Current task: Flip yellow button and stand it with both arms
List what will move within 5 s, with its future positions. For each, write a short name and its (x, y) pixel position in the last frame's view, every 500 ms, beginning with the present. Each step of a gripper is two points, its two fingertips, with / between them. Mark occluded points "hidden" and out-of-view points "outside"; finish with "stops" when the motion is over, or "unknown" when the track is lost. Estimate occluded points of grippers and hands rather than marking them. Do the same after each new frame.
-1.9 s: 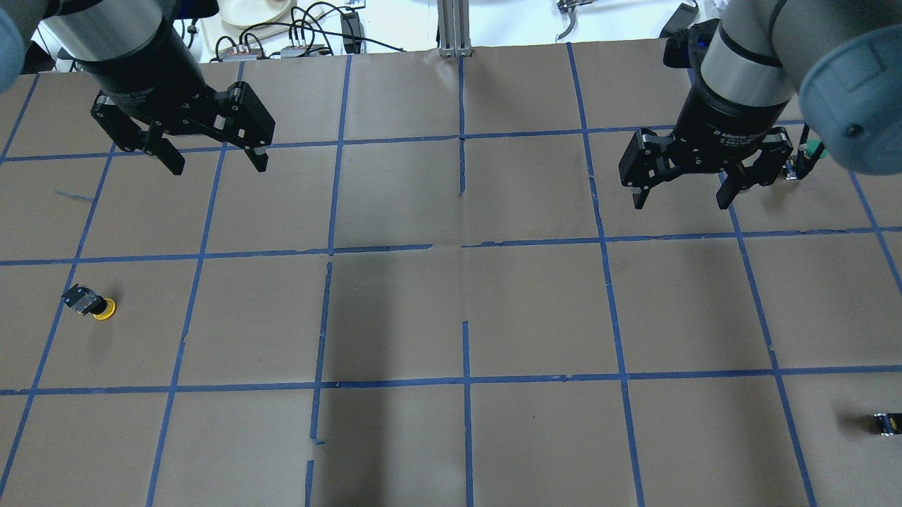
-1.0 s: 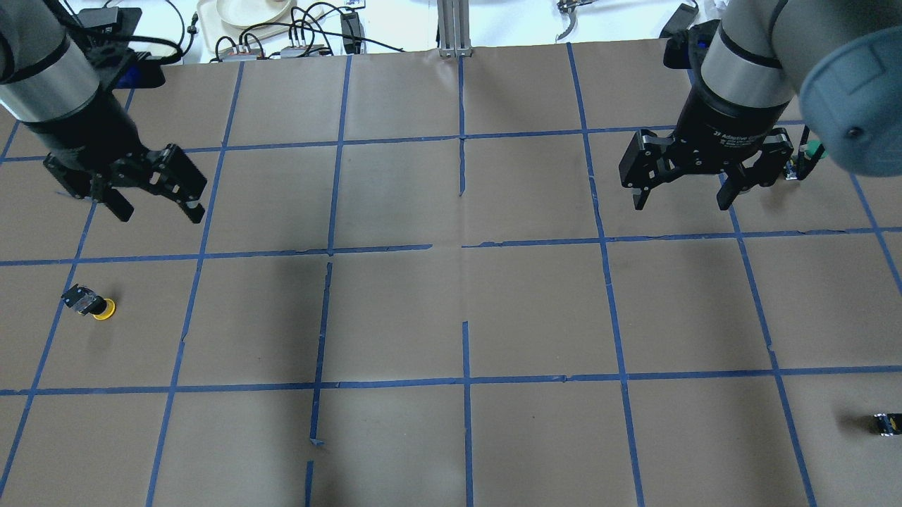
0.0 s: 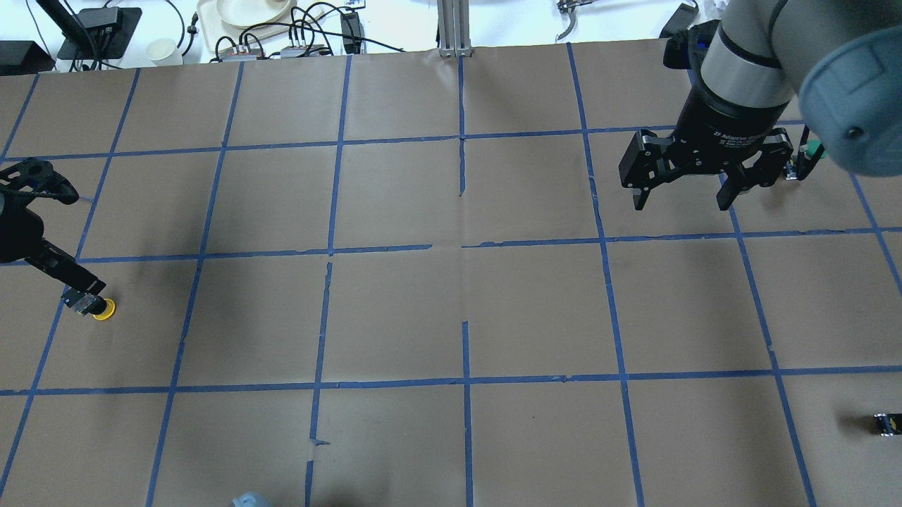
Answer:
yellow push button: (89, 303) (89, 303) (89, 303) (89, 302) (104, 289) (156, 253) (235, 217) (340, 191) (417, 173) (462, 162) (489, 154)
robot's left gripper: (59, 262)/(97, 287) (57, 275)/(77, 310) (69, 275)/(82, 314) (76, 284)/(84, 312) (85, 280)/(89, 294) (121, 245)/(126, 257) (215, 206)/(222, 213) (333, 185)/(342, 180) (413, 178)/(421, 163) (464, 184)/(467, 165) (469, 152)/(468, 131)
robot's right gripper: (640, 204)/(717, 204) (639, 205)/(716, 205) (640, 205)/(716, 205) (640, 205)/(716, 206) (640, 205)/(717, 206) (640, 205)/(717, 206) (649, 200)/(726, 203) (670, 194)/(744, 204) (642, 159)/(705, 194) (613, 102)/(653, 165) (585, 83)/(615, 159)

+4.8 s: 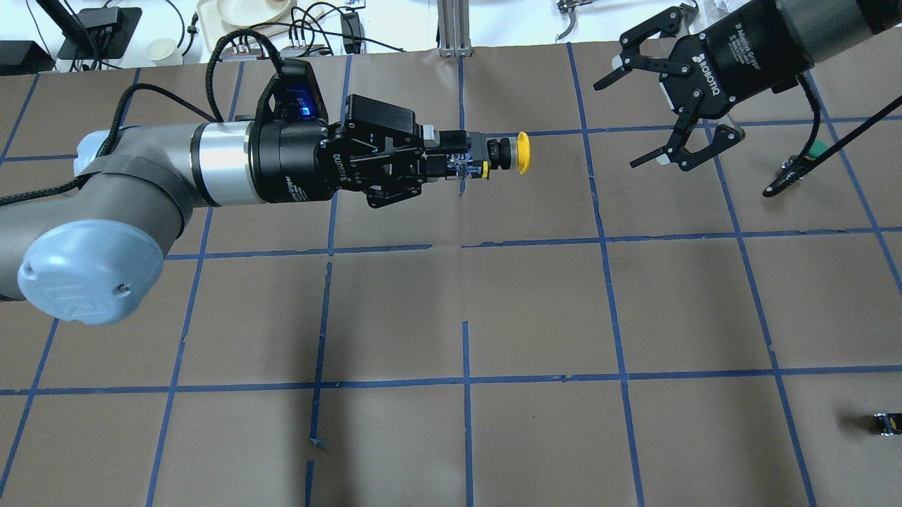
yellow push button: (488, 156) (490, 150) (493, 143) (493, 139) (493, 139) (493, 139) (493, 139) (493, 141) (494, 141) (495, 141) (575, 153)
robot's left gripper: (468, 164)/(469, 143) (470, 147)/(469, 125) (474, 149)/(473, 127) (474, 148)/(474, 127) (474, 148)/(474, 126) (474, 148)/(474, 127) (474, 148)/(474, 127) (474, 148)/(474, 127) (475, 150)/(474, 129) (470, 160)/(470, 117) (449, 172)/(458, 124)
robot's right gripper: (597, 90)/(630, 160) (567, 73)/(594, 154) (523, 80)/(552, 164) (514, 80)/(541, 166) (513, 91)/(540, 179) (509, 109)/(534, 189) (510, 112)/(533, 188) (507, 118)/(523, 176) (506, 127)/(517, 165) (508, 127)/(519, 165) (569, 126)/(580, 162)

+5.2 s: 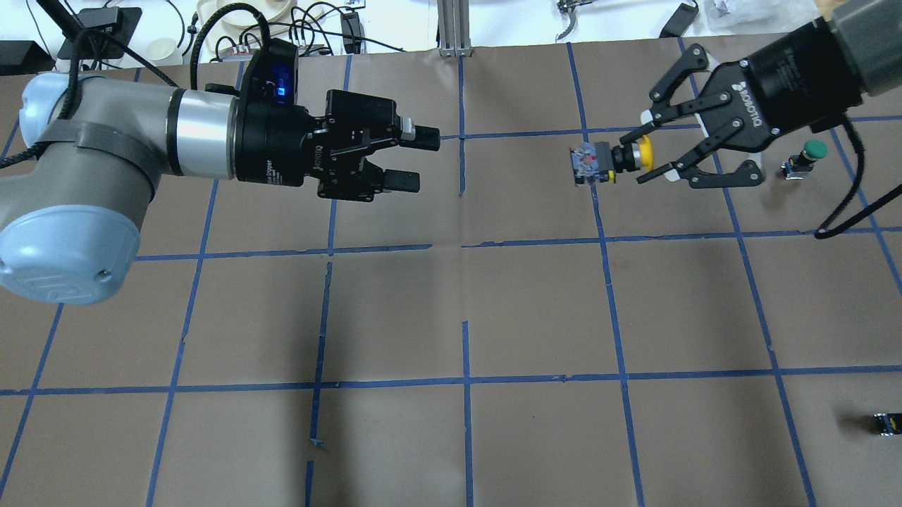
yellow push button: (612, 159) (726, 229) (791, 239) (833, 240) (834, 251) (835, 263) (844, 276) stops
robot's left gripper: (421, 181)/(439, 142) (328, 187)/(366, 163) (211, 174)/(267, 166) (152, 148)/(225, 144) (155, 168)/(229, 164) (164, 164)/(237, 158) (178, 158)/(251, 154) (167, 161)/(244, 155) (151, 161)/(230, 157) stops
robot's right gripper: (624, 146)/(639, 179) (730, 215)/(754, 235) (789, 224)/(815, 231) (833, 224)/(858, 221) (835, 237)/(859, 231) (830, 250)/(855, 245) (844, 263)/(869, 258) (843, 268)/(882, 261) (847, 259)/outside (837, 219)/(900, 224) (772, 194)/(837, 208)

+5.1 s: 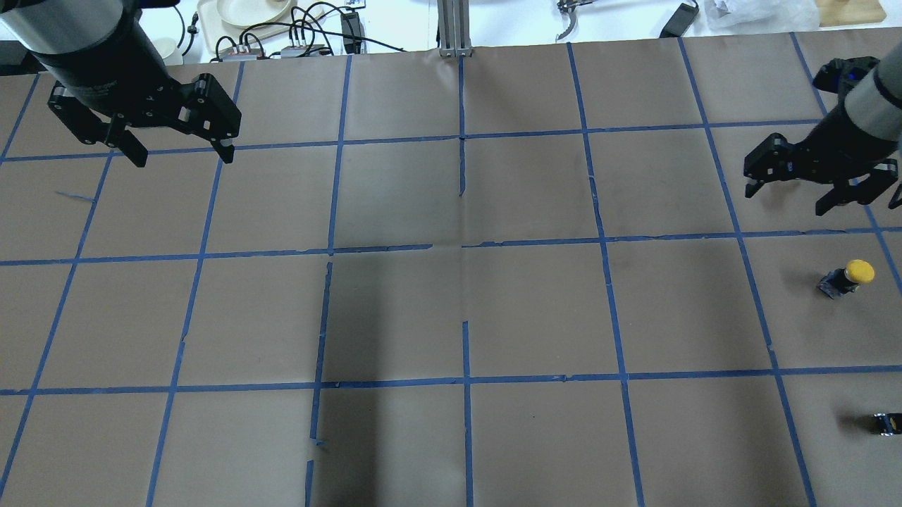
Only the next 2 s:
robot's right gripper: (755, 193)/(821, 209) (692, 189)/(762, 201) (677, 210)/(756, 218) (650, 229)/(730, 236) (640, 235)/(720, 240)

